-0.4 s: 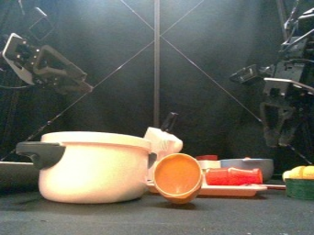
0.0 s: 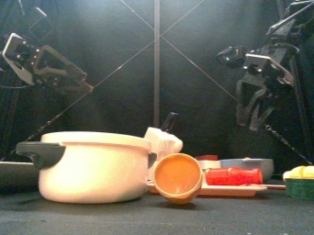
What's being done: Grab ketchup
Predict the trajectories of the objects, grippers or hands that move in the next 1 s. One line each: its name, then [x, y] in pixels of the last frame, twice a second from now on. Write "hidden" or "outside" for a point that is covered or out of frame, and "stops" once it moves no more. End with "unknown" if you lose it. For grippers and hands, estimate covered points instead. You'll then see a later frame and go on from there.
robot's right gripper: [254, 111] [248, 130] [242, 157]

